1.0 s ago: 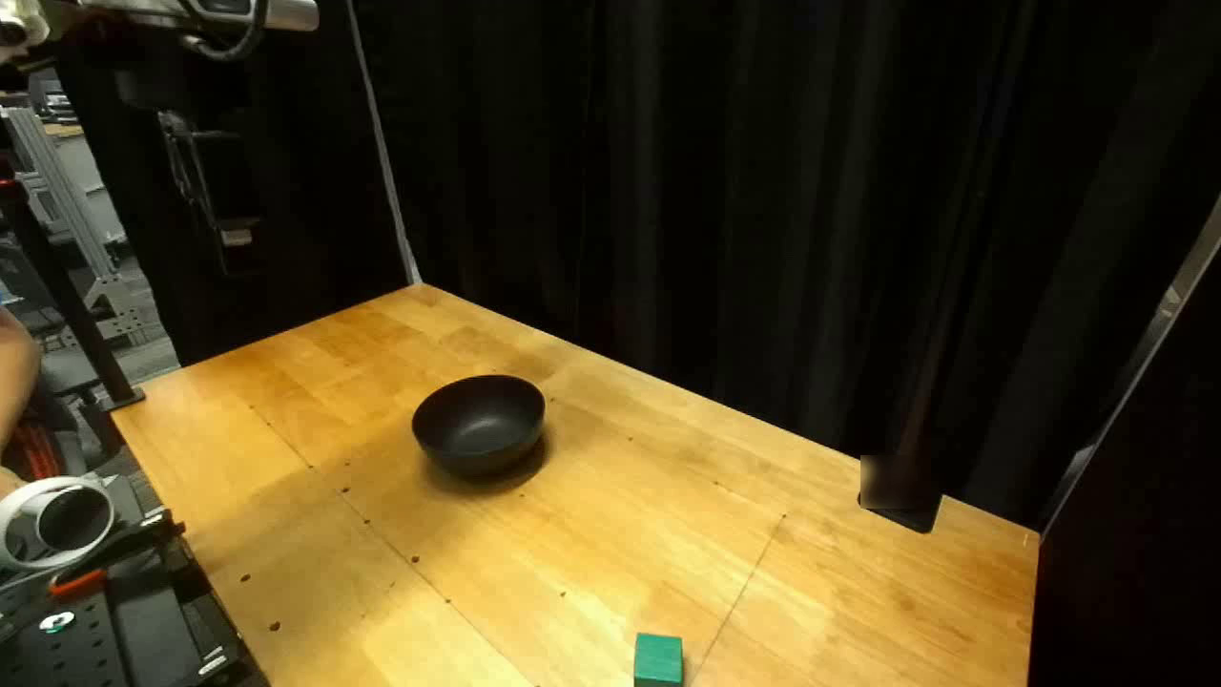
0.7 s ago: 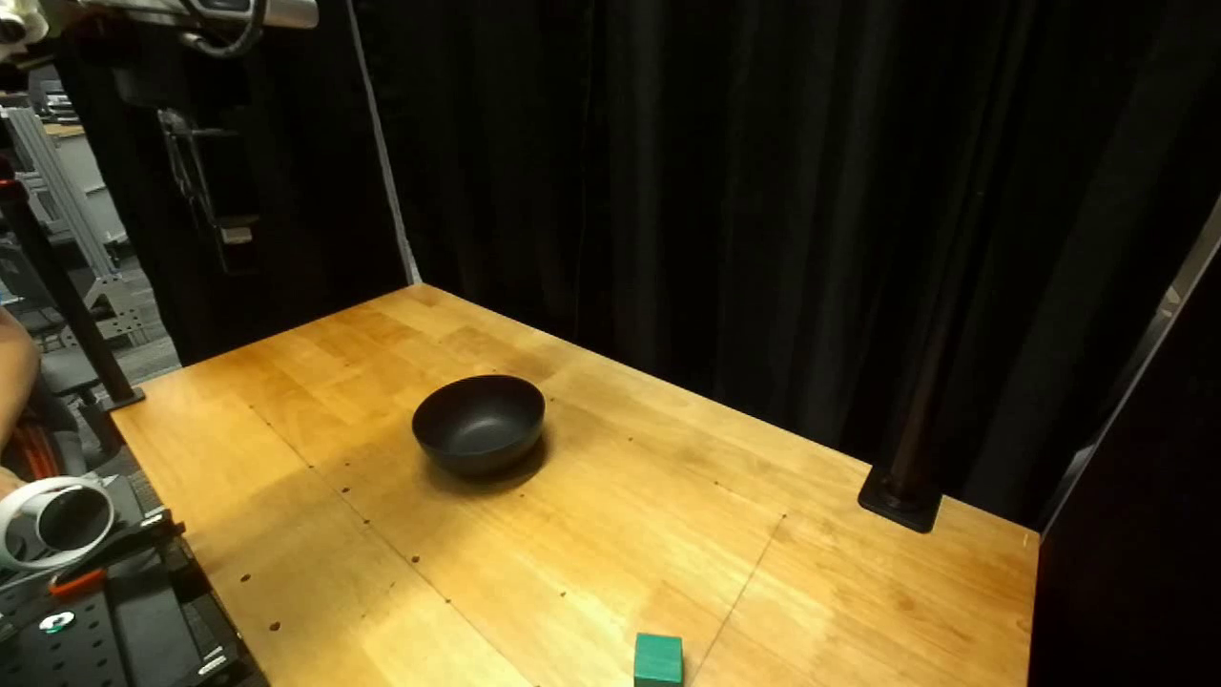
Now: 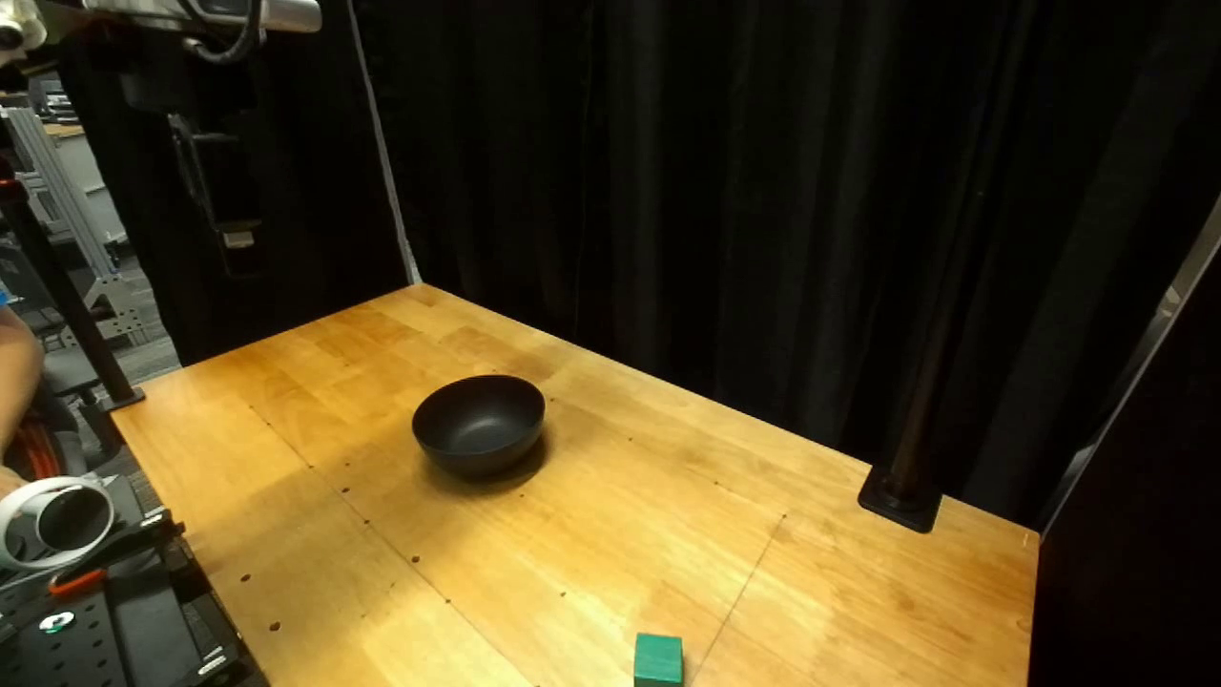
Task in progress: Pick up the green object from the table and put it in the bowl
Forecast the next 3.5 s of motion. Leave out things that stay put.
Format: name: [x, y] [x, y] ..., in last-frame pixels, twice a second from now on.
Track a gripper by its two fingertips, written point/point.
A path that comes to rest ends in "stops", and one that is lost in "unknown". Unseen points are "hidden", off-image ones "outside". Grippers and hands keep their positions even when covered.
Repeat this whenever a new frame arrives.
gripper: [250, 274]/[231, 247] [384, 352]/[391, 312] [548, 474]/[562, 419] [646, 583]/[659, 512] outside/[651, 608] outside/[648, 638] [643, 678]/[653, 639] [614, 564]/[621, 529]

